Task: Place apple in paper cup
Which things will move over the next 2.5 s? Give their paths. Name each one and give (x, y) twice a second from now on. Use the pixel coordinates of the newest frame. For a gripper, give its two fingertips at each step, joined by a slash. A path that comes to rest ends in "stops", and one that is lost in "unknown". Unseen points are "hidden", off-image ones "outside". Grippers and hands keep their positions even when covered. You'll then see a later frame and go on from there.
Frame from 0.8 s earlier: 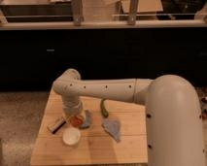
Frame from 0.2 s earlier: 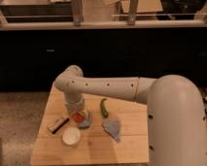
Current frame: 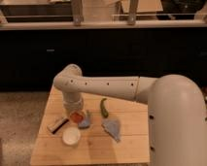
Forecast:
red apple: (77, 117) (72, 120) (71, 124) (69, 128) (70, 129) (72, 134)
robot's right gripper: (76, 118)/(74, 118) (71, 121)/(69, 122) (68, 127)/(66, 128) (75, 130)/(61, 133) (80, 126)/(54, 133) (81, 126)/(55, 133)

